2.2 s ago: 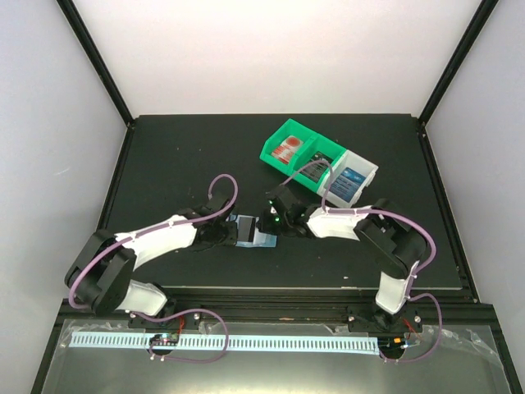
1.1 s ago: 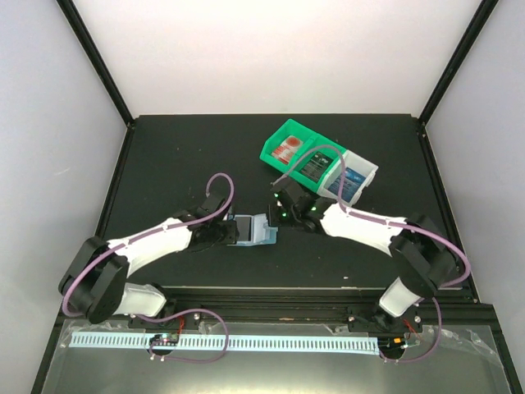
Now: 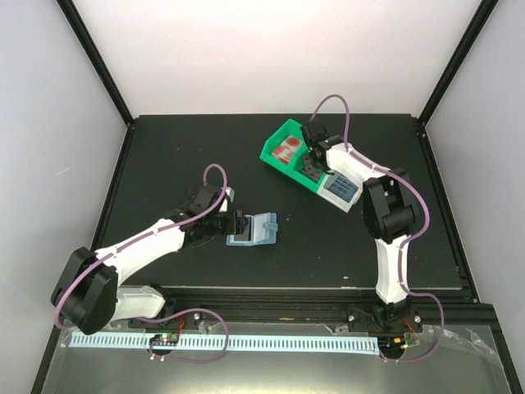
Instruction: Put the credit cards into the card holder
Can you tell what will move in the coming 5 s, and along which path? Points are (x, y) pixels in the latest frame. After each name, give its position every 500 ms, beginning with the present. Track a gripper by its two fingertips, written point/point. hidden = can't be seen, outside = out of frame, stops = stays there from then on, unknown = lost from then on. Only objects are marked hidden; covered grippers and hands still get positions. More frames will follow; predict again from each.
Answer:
green and white card bin: (318, 164) (315, 169) (319, 184) (322, 199) (326, 214) stops
red credit card: (287, 149) (284, 153) (287, 166) (290, 178) (292, 190) stops
robot's left gripper: (229, 223)/(247, 222) (230, 224)/(247, 223) (228, 224)/(245, 223) (244, 207)/(263, 206) (256, 199)/(273, 200) (260, 194)/(276, 194) (259, 195)/(275, 193) (256, 192)/(272, 190) stops
robot's right gripper: (310, 167)/(327, 163) (306, 180)/(320, 172) (306, 213)/(322, 206) (302, 188)/(319, 181) (288, 184)/(301, 174) (291, 186)/(301, 178) (294, 182)/(302, 176) (295, 181)/(302, 175) (303, 177)/(309, 173) (293, 178)/(304, 170) (293, 180)/(305, 171)

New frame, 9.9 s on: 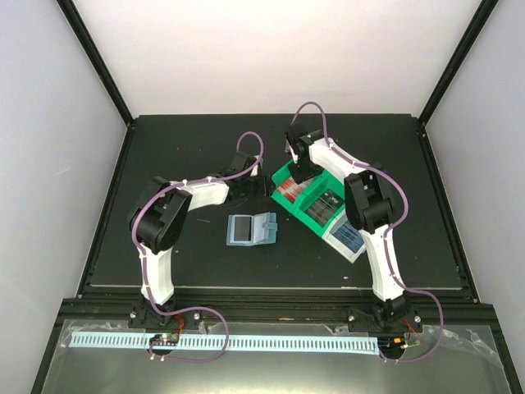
red credit card: (294, 186) (294, 186) (294, 185) (295, 184) (295, 184) (295, 182) (300, 164) (290, 168) (271, 190) (251, 204) (235, 220)
robot's left gripper: (258, 190)/(273, 188) (257, 190)/(273, 188) (257, 190)/(273, 188) (257, 190)/(273, 187) (257, 189)/(273, 187) (257, 189)/(273, 187) (254, 179)/(274, 178) (247, 203)/(263, 203) (254, 209)/(259, 206) (256, 204)/(256, 204) (232, 225)/(232, 225)
robot's right gripper: (300, 180)/(311, 175) (299, 179)/(308, 174) (300, 176)/(307, 171) (306, 167)/(310, 165) (310, 173)/(313, 170) (311, 170)/(311, 170) (312, 139)/(312, 139) (280, 187)/(280, 187) (261, 202)/(261, 202) (259, 203)/(263, 205) (249, 213)/(253, 212)

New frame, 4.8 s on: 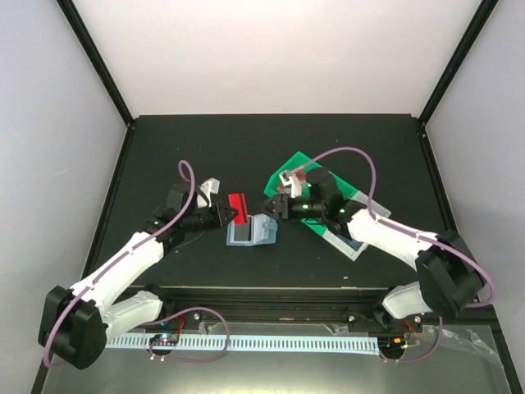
red credit card: (239, 209) (237, 227) (244, 228) (248, 226) (249, 226) stops
robot's left gripper: (237, 212)/(237, 212) (235, 230)/(236, 230) (243, 234)/(243, 234) (247, 227)/(247, 227) (247, 229)/(247, 229) (246, 231)/(246, 231) stops
robot's right gripper: (257, 208)/(265, 209) (262, 230)/(265, 230) (269, 236)/(275, 235) stops

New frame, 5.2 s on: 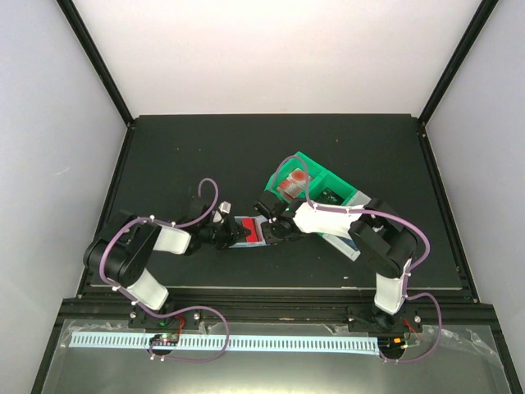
light blue card holder: (251, 231) (251, 231) (245, 231) (241, 231) (235, 234) (232, 235) (232, 235) (233, 236) (234, 236) (238, 237) (242, 238)
red credit card: (251, 230) (252, 231) (246, 230) (241, 230) (235, 232) (232, 234) (234, 234) (237, 235) (242, 235) (247, 236) (252, 238)
black credit card: (243, 231) (243, 231) (236, 231) (231, 231) (225, 231) (223, 231) (223, 232) (224, 232) (225, 233) (228, 234) (232, 236)
robot's left gripper: (250, 234)/(250, 233) (252, 236)/(253, 235) (243, 235)/(251, 232) (236, 235)/(247, 231) (227, 238)/(244, 233) (218, 241)/(237, 238) (221, 236)/(238, 233) (229, 233)/(243, 232) (234, 234)/(247, 233) (241, 236)/(252, 236) (249, 238)/(260, 237)
robot's right gripper: (270, 237)/(276, 235) (270, 237)/(276, 235) (267, 236)/(274, 234) (267, 235)/(273, 234) (267, 235)/(273, 234) (266, 235)/(272, 233) (263, 235)/(268, 233) (256, 232)/(262, 230) (256, 230)/(261, 229) (266, 228)/(271, 226) (277, 231)/(284, 230)

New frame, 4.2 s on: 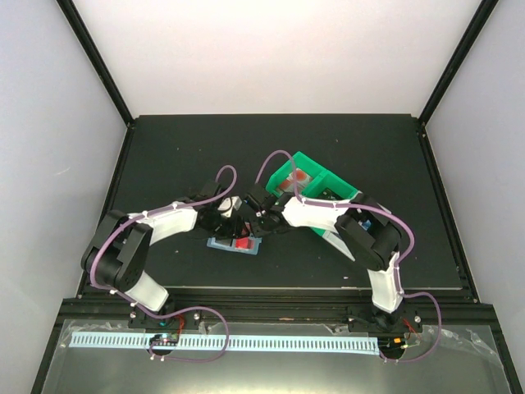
light blue card holder: (235, 236) (240, 237) (244, 239) (247, 241) stops
red credit card: (244, 236) (249, 237) (255, 239) (258, 240) stops
black credit card: (226, 233) (230, 235) (234, 237) (236, 240) (236, 240) (236, 240) (236, 240) (236, 240) (237, 240) (238, 239) (244, 238)
robot's left gripper: (238, 236)/(249, 235) (245, 238)/(256, 237) (251, 239)/(260, 238) (252, 241)/(261, 240) (238, 231)/(253, 230) (219, 236)/(234, 233) (224, 239)/(235, 236) (225, 238)/(235, 235) (227, 239)/(237, 236) (229, 239)/(238, 236) (237, 238)/(242, 236)
robot's right gripper: (257, 229)/(262, 228) (270, 222)/(277, 220) (278, 242)/(284, 240) (273, 236)/(278, 235) (275, 225)/(284, 223) (246, 237)/(254, 234) (246, 247)/(253, 244) (245, 244)/(250, 241) (247, 241)/(249, 240) stops

